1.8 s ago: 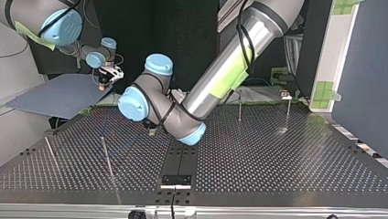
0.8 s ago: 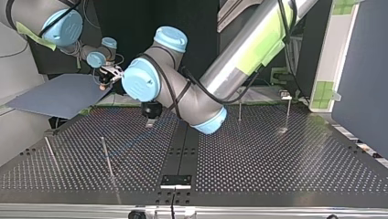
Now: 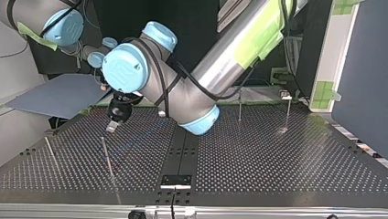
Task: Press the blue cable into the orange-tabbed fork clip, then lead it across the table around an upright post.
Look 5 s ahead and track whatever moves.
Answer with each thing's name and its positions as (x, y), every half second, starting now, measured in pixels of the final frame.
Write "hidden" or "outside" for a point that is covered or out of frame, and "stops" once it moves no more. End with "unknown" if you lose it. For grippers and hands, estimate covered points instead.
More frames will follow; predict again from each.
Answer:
robot's left gripper: (113, 124) (120, 128) (124, 130) (123, 128) (126, 129) (132, 131) (132, 131) (132, 131) (140, 135) (165, 151) (166, 149)

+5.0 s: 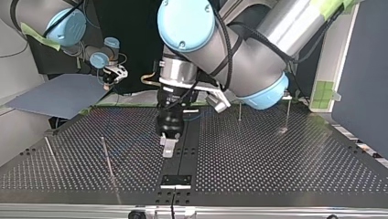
robot's left gripper: (166, 149) (177, 144) (180, 130) (183, 116) (187, 102) (192, 91) (203, 80) (213, 67) (217, 52) (219, 49) (219, 49)

